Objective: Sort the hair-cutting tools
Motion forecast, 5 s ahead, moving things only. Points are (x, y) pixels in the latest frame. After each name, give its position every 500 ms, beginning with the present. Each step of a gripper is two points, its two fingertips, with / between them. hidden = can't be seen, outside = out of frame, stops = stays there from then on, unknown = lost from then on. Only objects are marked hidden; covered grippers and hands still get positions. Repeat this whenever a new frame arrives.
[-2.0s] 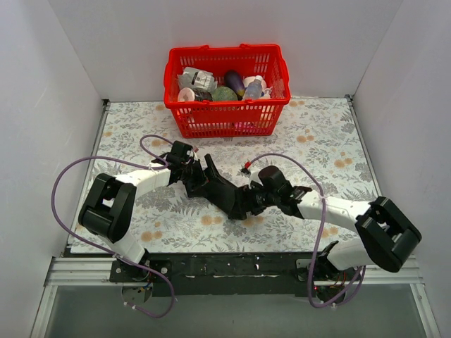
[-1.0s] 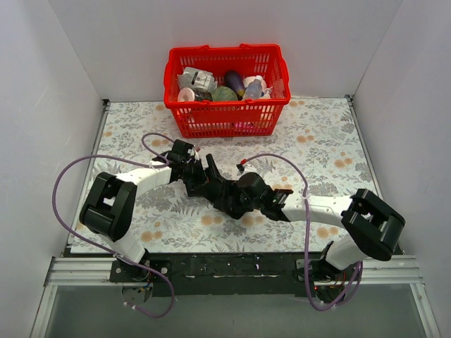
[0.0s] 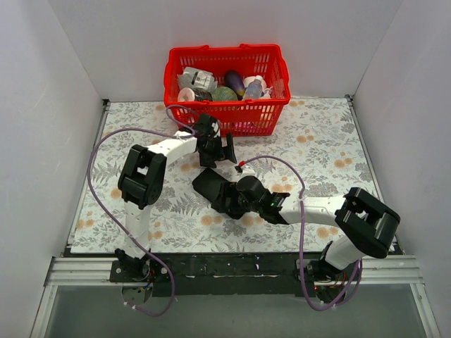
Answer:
black zippered case: (220, 193) (216, 200) (217, 209) stops
robot's left gripper: (215, 167)/(235, 163) (204, 180)/(226, 178) (199, 209)/(220, 204) (201, 212)/(221, 204) (199, 202)/(222, 197) (206, 208)/(228, 202) (221, 220)/(241, 216) (204, 211)/(225, 207) (196, 211)/(217, 206) stops
robot's right gripper: (212, 206)/(229, 205) (213, 208)/(231, 207) (219, 208)/(239, 208) (219, 208)/(239, 207) (221, 207)/(240, 206) (225, 206)/(245, 206) (238, 214)/(258, 216) (243, 217)/(259, 224) (235, 213)/(249, 225) (223, 213)/(234, 227) (220, 205)/(229, 220)

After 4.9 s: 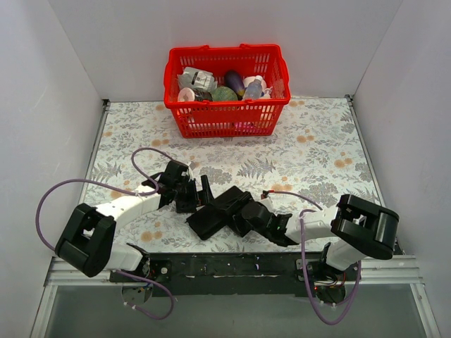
black zippered case: (217, 213) (221, 208) (219, 205) (214, 206) (213, 210) (224, 216) (225, 205) (225, 193) (225, 181) (223, 179) (220, 174)
robot's left gripper: (197, 211)/(217, 205) (206, 218)/(225, 212) (206, 221)/(225, 214) (200, 224)/(221, 218) (198, 220)/(219, 214) (191, 195)/(212, 189) (206, 199)/(218, 194) (213, 184)/(220, 182) (214, 182)/(219, 179) (216, 177)/(217, 176) (218, 169)/(219, 168)
robot's right gripper: (219, 207)/(228, 221) (231, 199)/(237, 207) (225, 194)/(233, 200) (216, 201)/(219, 202) (217, 204)/(217, 204) (230, 209)/(230, 209) (239, 180)/(239, 180) (238, 173)/(238, 173) (235, 172)/(235, 172) (229, 173)/(229, 173) (232, 170)/(238, 169)

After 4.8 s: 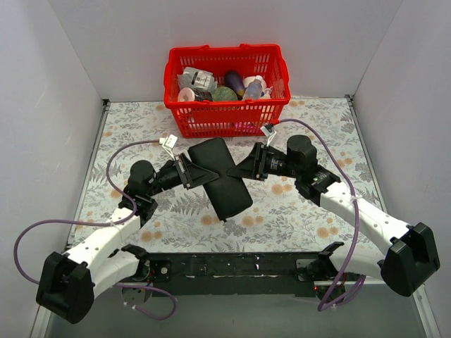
black zippered case: (221, 179) (220, 163) (220, 149) (222, 149) (222, 149) (222, 149) (221, 150) (222, 150) (222, 151) (223, 147) (227, 146)
robot's left gripper: (217, 174)/(218, 173) (215, 154)/(218, 153) (218, 145)/(220, 144) (219, 146)/(221, 145) (219, 146)/(221, 144) (219, 145)/(221, 143) (218, 147)/(220, 145) (217, 147)/(219, 146) (218, 147)/(220, 146) (219, 141)/(220, 139) (221, 144)/(223, 142)
robot's right gripper: (228, 172)/(231, 173) (247, 178)/(252, 175) (234, 200)/(238, 199) (226, 194)/(229, 194) (229, 188)/(231, 188) (225, 188)/(227, 188) (226, 189)/(226, 189) (227, 189)/(227, 189) (232, 189)/(232, 189) (236, 182)/(236, 182) (243, 182)/(243, 182)

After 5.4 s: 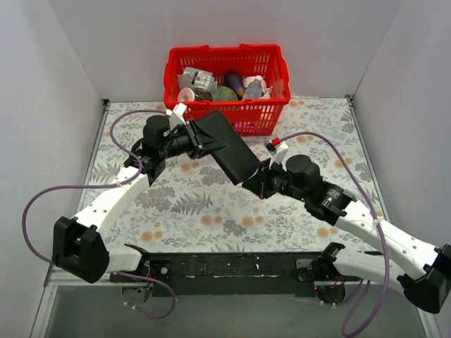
black zippered case: (228, 147) (227, 148) (226, 164) (227, 166) (230, 163) (231, 159) (231, 158) (231, 158) (232, 158) (235, 156) (237, 155)
robot's left gripper: (221, 145)/(223, 143) (221, 146)/(223, 144) (217, 163)/(219, 161) (220, 171)/(222, 169) (224, 162)/(225, 160) (225, 157)/(226, 155) (225, 157)/(227, 155) (225, 157)/(227, 155) (225, 155)/(227, 153) (228, 154)/(230, 152) (229, 152)/(231, 150)
robot's right gripper: (245, 183)/(245, 183) (249, 181)/(249, 181) (256, 180)/(256, 180) (253, 189)/(257, 186) (247, 214)/(252, 210) (240, 208)/(243, 205) (235, 198)/(239, 197) (237, 197)/(237, 197) (236, 197)/(236, 197) (241, 199)/(241, 199) (246, 195)/(246, 195)

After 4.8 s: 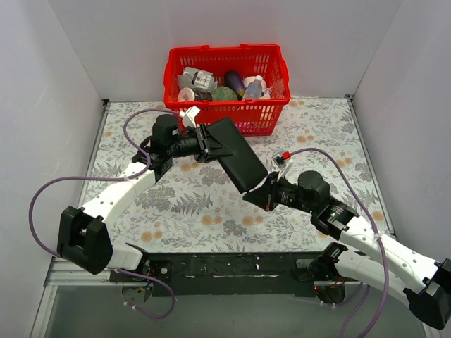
black zippered case: (237, 155) (238, 154) (240, 153) (234, 154) (227, 156) (220, 158) (222, 164) (221, 166) (226, 164) (229, 161) (230, 158)
robot's left gripper: (229, 152)/(231, 150) (230, 152)/(232, 150) (231, 151)/(233, 149) (222, 156)/(224, 154) (217, 160)/(218, 158) (211, 161)/(213, 159) (213, 165)/(214, 163) (217, 167)/(219, 165) (220, 162)/(222, 160) (221, 156)/(223, 155) (221, 156)/(223, 154)
robot's right gripper: (244, 196)/(244, 196) (246, 196)/(246, 196) (251, 191)/(251, 191) (246, 193)/(246, 193) (245, 195)/(245, 195) (245, 190)/(245, 190) (242, 199)/(242, 199) (231, 214)/(231, 214) (233, 212)/(233, 212) (242, 210)/(242, 210) (248, 205)/(248, 205)

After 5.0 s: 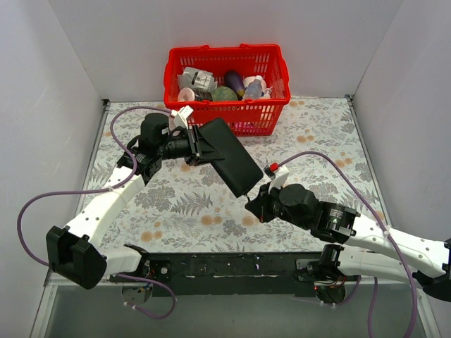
black zippered case: (230, 158) (224, 164) (219, 172) (220, 186) (225, 209) (225, 227) (227, 229) (232, 227) (233, 232) (227, 242) (224, 245)
robot's left gripper: (221, 156)/(223, 154) (215, 164)/(217, 162) (213, 173)/(214, 172) (212, 188)/(214, 187) (218, 207)/(219, 207) (219, 225)/(220, 225) (220, 226)/(221, 227) (226, 225)/(227, 226) (228, 227)/(227, 228) (221, 237)/(219, 239) (219, 239)/(216, 241)
robot's right gripper: (248, 205)/(248, 205) (249, 201)/(249, 201) (253, 197)/(253, 197) (256, 203)/(256, 203) (248, 201)/(248, 201) (239, 185)/(239, 185) (239, 184)/(239, 184) (260, 184)/(269, 170) (263, 207)/(276, 194) (248, 228)/(251, 217) (241, 222)/(244, 211)

